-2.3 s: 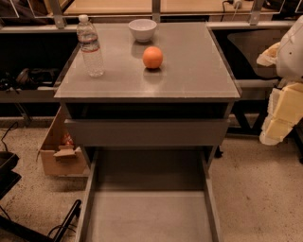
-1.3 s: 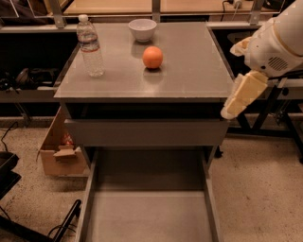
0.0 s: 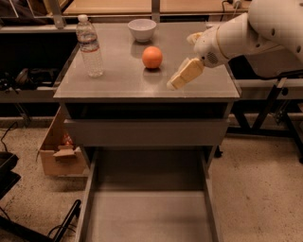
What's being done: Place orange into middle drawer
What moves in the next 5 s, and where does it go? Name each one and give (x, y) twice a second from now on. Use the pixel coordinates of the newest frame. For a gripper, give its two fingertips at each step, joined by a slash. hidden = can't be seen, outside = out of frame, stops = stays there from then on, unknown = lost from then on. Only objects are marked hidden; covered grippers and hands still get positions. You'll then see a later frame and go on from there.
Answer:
orange: (152, 57) (152, 57) (152, 57) (152, 57) (151, 57) (150, 57) (147, 56) (147, 44) (148, 28) (160, 44) (174, 72)
white robot gripper with yellow fingers: (170, 86)/(188, 39) (165, 81)/(187, 37) (159, 72)/(183, 33) (152, 66)/(176, 31) (147, 68)/(166, 39) (141, 69)/(156, 47) (138, 69)/(151, 51) (139, 57)/(151, 38) (138, 45)/(152, 22) (151, 62)/(164, 36) (167, 90)/(179, 64)

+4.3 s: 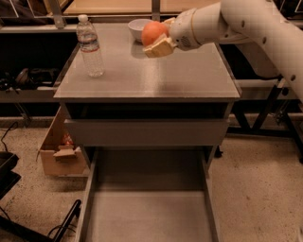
orange: (155, 35) (169, 63) (177, 87) (176, 104) (166, 128) (161, 165) (157, 187) (154, 201) (150, 205) (147, 206) (147, 206)
white robot gripper with yellow fingers: (145, 52)/(159, 26) (161, 80)/(174, 55) (169, 104)/(181, 78) (168, 120)/(180, 95) (160, 144)/(170, 119) (154, 180)/(165, 156) (150, 201)/(161, 180) (146, 212)/(158, 195) (142, 216)/(154, 200) (139, 217)/(151, 201) (139, 217)/(151, 201)

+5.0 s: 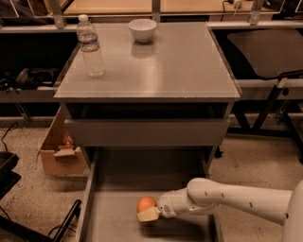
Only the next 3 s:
orange: (147, 206) (146, 210) (131, 225) (110, 233) (99, 237) (95, 237) (97, 237)
white robot gripper with yellow fingers: (139, 217)/(151, 201) (138, 218)/(151, 201) (136, 223)/(158, 197) (137, 223)/(160, 195) (147, 223)/(168, 193) (161, 226)/(181, 189) (179, 232)/(199, 181)

